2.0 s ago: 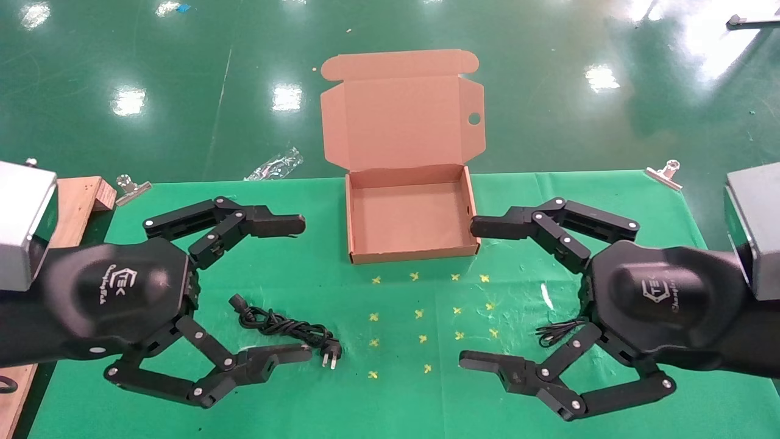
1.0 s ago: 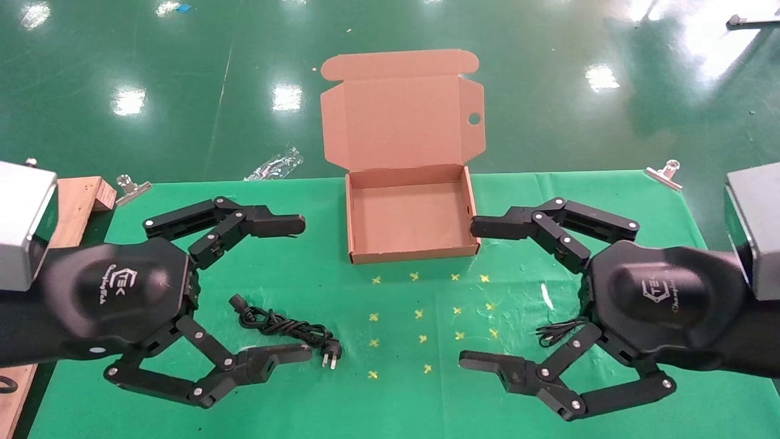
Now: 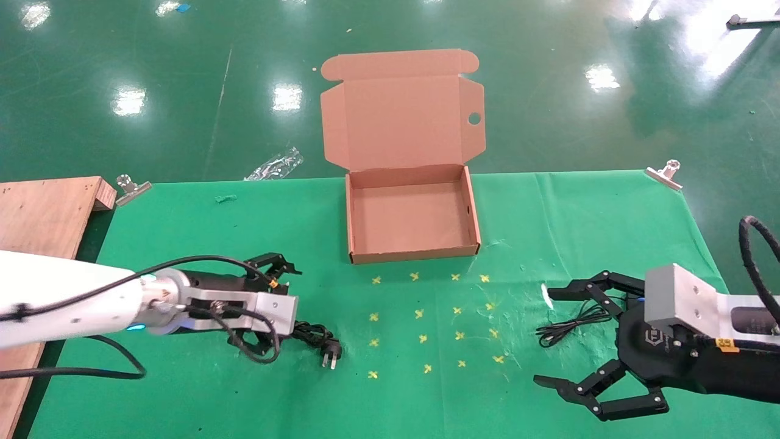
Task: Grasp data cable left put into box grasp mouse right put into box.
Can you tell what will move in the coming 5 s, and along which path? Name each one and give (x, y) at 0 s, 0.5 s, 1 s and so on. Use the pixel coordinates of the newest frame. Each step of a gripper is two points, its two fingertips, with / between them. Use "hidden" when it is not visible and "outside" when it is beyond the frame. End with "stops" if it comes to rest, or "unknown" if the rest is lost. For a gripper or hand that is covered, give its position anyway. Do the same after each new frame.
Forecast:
robot's left gripper: (281, 341)/(292, 291) (279, 343)/(290, 296) (280, 345)/(291, 298) (280, 345)/(291, 298) (281, 344)/(291, 299) (285, 338)/(292, 305) (289, 328)/(292, 314) stops
robot's right gripper: (553, 367)/(563, 300) (558, 367)/(568, 306) (587, 367)/(591, 315) (581, 343)/(583, 296) (581, 340)/(584, 295) (579, 336)/(581, 301) (577, 327)/(578, 311) (577, 322)/(577, 317) (575, 321)/(576, 314) (576, 324)/(577, 305) (577, 327)/(581, 298)

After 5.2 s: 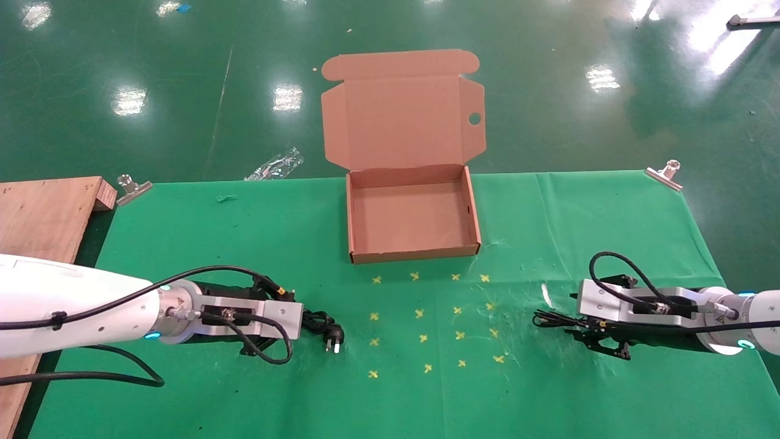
black bundled power cable: (289, 321) (289, 321) (351, 254) (411, 200) (422, 195) (420, 199) (418, 202) (417, 205) stops
black wired mouse: (648, 306) (648, 306) (650, 300) (622, 262) (563, 237) (497, 234) (430, 231) (404, 229) stops
robot's left gripper: (290, 325)/(292, 317) (290, 324)/(292, 316) (330, 269)/(331, 261) (408, 206)/(408, 198) (380, 183)/(378, 171) (306, 151)/(295, 123) (303, 159)/(287, 116) (303, 162)/(286, 114) (304, 162)/(286, 114) (304, 162)/(286, 115) (309, 199)/(290, 154)
robot's right gripper: (577, 326)/(581, 298) (579, 317)/(581, 303) (590, 283)/(591, 279) (625, 230)/(625, 227) (596, 174)/(597, 171) (457, 181)/(457, 178) (419, 194)/(420, 191) (423, 197)/(424, 190) (423, 208)/(428, 184) (429, 229)/(444, 182) (443, 253)/(461, 189)

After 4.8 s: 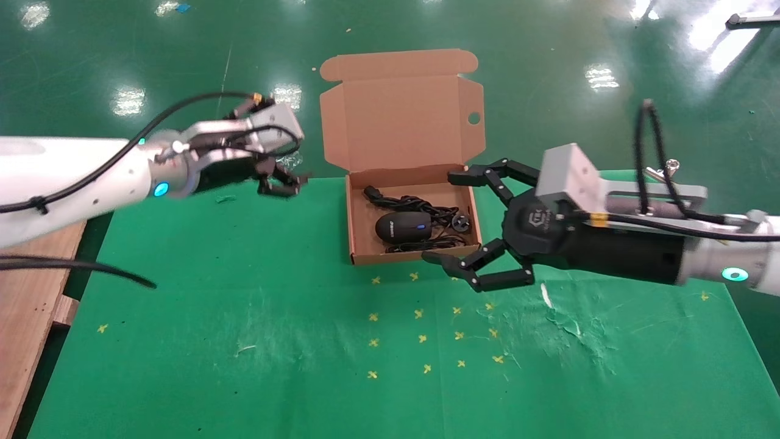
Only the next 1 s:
robot's left gripper: (305, 178)/(287, 132) (317, 232)/(298, 186) (331, 273)/(313, 222)
robot's right gripper: (436, 242)/(454, 184) (455, 274)/(472, 201) (483, 327)/(491, 231)

